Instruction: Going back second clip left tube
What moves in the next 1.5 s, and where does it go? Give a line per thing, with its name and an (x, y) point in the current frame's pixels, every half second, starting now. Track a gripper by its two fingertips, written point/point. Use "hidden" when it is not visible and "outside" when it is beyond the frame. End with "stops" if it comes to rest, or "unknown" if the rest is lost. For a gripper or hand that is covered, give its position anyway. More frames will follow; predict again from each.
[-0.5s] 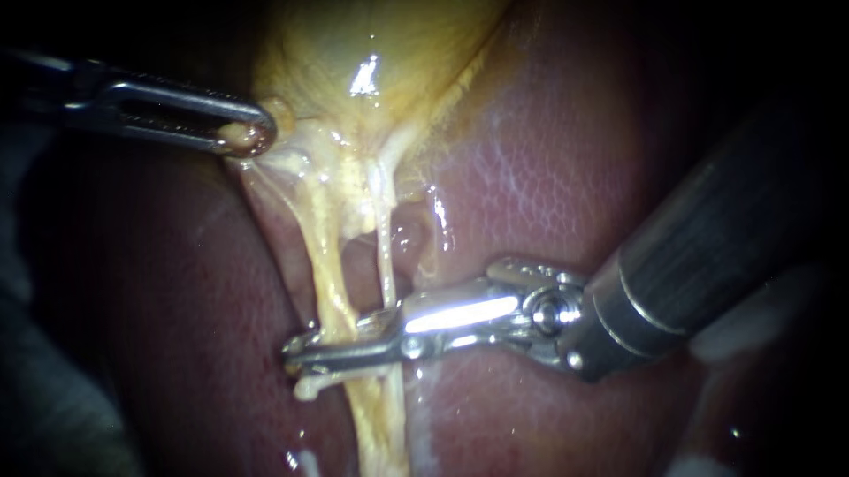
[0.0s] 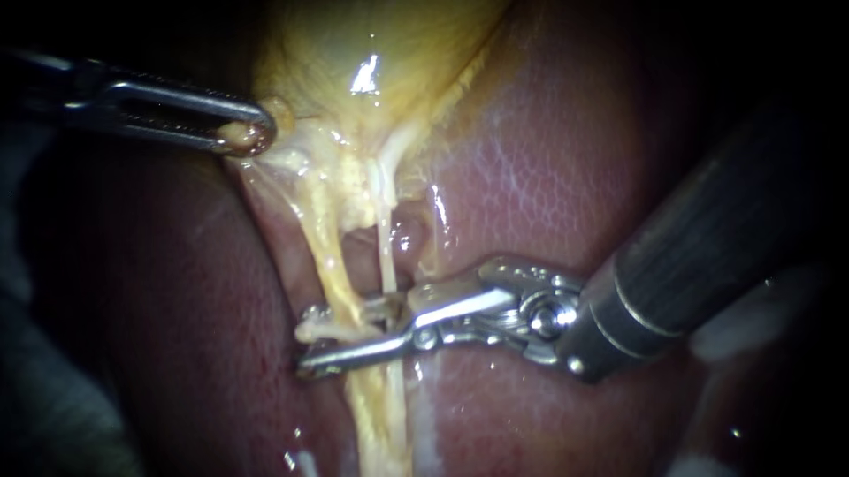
white surgical clip: (340, 329) (330, 338) (348, 343) (366, 349)
yellow gallbladder with tubes: (370, 118) (367, 119) (381, 125) (394, 131)
left gripper: (273, 127)/(264, 144) (271, 129)/(261, 146) (299, 144)/(289, 162) (327, 160)/(317, 178)
right gripper: (308, 315)/(297, 368) (390, 274)/(377, 351) (446, 258)/(439, 343) (502, 242)/(502, 334)

